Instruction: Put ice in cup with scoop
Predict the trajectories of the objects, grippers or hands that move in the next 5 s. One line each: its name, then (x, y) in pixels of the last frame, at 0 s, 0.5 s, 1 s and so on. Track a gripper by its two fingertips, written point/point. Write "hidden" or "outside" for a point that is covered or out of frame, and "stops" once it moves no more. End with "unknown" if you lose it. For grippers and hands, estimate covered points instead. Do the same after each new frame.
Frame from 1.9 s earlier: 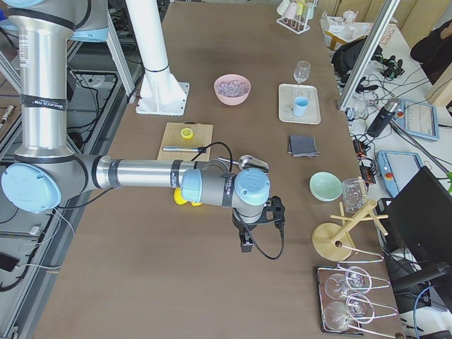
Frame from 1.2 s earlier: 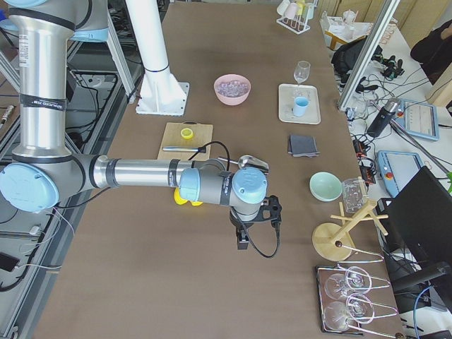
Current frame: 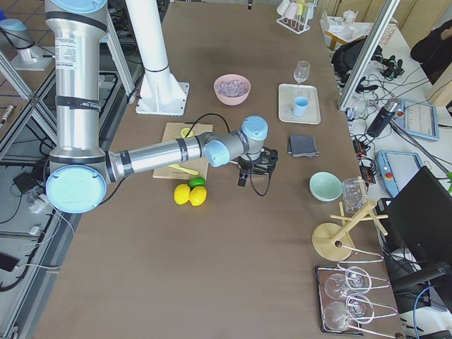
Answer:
metal scoop: (250, 165) (250, 165) (250, 165) (250, 165) (250, 164) (250, 159) (253, 139) (252, 120) (247, 109) (242, 100) (239, 95)
robot's left gripper: (249, 6)/(248, 11) (253, 17)/(249, 21) (254, 34)/(245, 36) (245, 49)/(233, 48) (245, 49)/(232, 48) (245, 48)/(231, 46) (245, 49)/(232, 47) (248, 52)/(234, 51) (245, 60)/(230, 61) (237, 67)/(223, 69) (236, 71)/(222, 73)
robot's right gripper: (246, 166)/(242, 185) (239, 157)/(233, 174) (233, 153)/(227, 169) (229, 155)/(224, 169) (227, 160)/(225, 166) (225, 156)/(224, 160) (229, 143)/(230, 146) (234, 135)/(238, 137) (240, 126)/(244, 126) (242, 117)/(246, 118) (238, 100)/(243, 100)

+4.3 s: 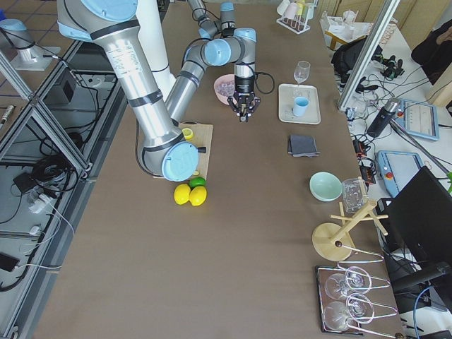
metal scoop: (244, 103) (241, 97) (238, 92) (235, 86) stops
robot's left gripper: (240, 64)/(226, 66) (236, 69)/(222, 71) (236, 72)/(222, 74) (236, 76)/(222, 78) (239, 80)/(224, 81) (240, 83)/(225, 84) (240, 86)/(225, 87) stops
robot's right gripper: (241, 122)/(246, 122) (242, 108)/(246, 108) (235, 94)/(239, 95) (232, 89)/(236, 90) (233, 87)/(237, 88) (233, 87)/(237, 88) (232, 88)/(236, 89) (231, 89)/(235, 90) (231, 91)/(235, 91) (232, 94)/(236, 95) (231, 96)/(236, 97)

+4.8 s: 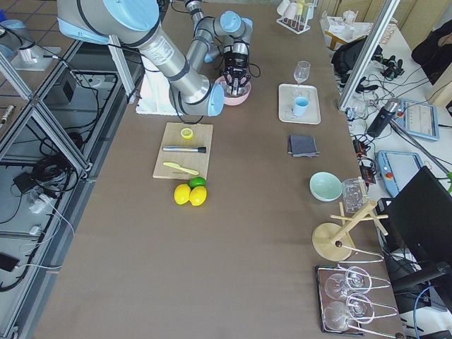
metal scoop: (235, 87) (235, 87) (235, 86) (235, 86) (236, 86) (237, 86) (239, 86) (240, 84) (241, 82) (246, 78) (267, 69)
robot's left gripper: (240, 87)/(226, 87) (240, 86)/(226, 87) (240, 86)/(226, 87) (240, 86)/(225, 86) (240, 86)/(226, 87) (245, 85)/(230, 85) (248, 86)/(233, 85) (248, 87)/(234, 86) (248, 87)/(234, 86) (248, 87)/(234, 86) (248, 83)/(233, 81)
robot's right gripper: (232, 95)/(236, 96) (232, 98)/(236, 99) (232, 100)/(236, 100) (231, 101)/(235, 102) (229, 102)/(233, 103) (230, 101)/(234, 102) (229, 101)/(233, 101) (228, 101)/(232, 101) (228, 99)/(231, 100) (232, 96)/(235, 97) (253, 89)/(256, 91)

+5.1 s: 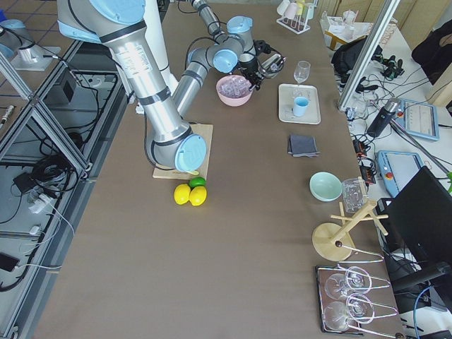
metal scoop: (270, 68) (275, 69) (279, 73) (283, 81) (286, 84) (287, 84) (288, 84) (287, 85) stops
robot's left gripper: (248, 82)/(233, 80) (250, 71)/(236, 71) (255, 61)/(241, 62) (265, 50)/(253, 54) (268, 42)/(258, 48) (269, 33)/(260, 39) (262, 20)/(256, 26) (256, 4)/(252, 9) outside/(249, 4) outside/(247, 0) outside/(245, 1)
robot's right gripper: (254, 88)/(257, 90) (259, 85)/(262, 87) (260, 91)/(263, 94) (261, 95)/(264, 98) (262, 90)/(263, 93) (262, 87)/(263, 90) (265, 84)/(265, 87) (265, 83)/(266, 86) (262, 84)/(263, 87) (262, 83)/(263, 86) (264, 81)/(265, 84)

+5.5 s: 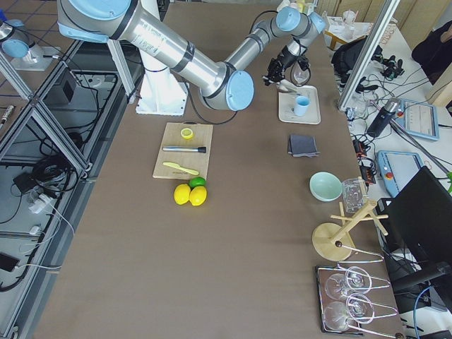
metal scoop: (285, 85) (282, 100) (275, 120) (268, 142) (262, 154) (258, 158) (255, 160) (257, 161) stops
robot's right gripper: (264, 83)/(265, 85) (260, 96)/(261, 99) (248, 120)/(249, 123) (242, 146)/(242, 149) (235, 154)/(234, 157) (230, 158)/(230, 161) (231, 161)/(231, 164) (232, 162)/(232, 165) (235, 155)/(235, 167) (251, 151)/(250, 166) (270, 164)/(272, 184)

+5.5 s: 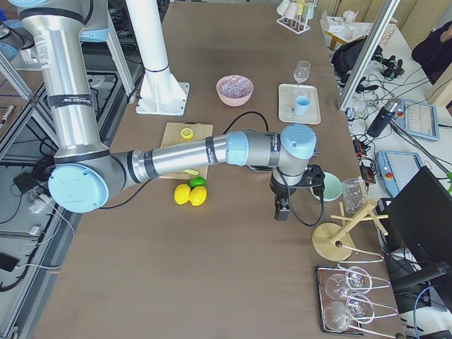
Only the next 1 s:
robot's right gripper: (274, 194)/(277, 219) (259, 220)/(262, 247) (256, 222)/(258, 249)

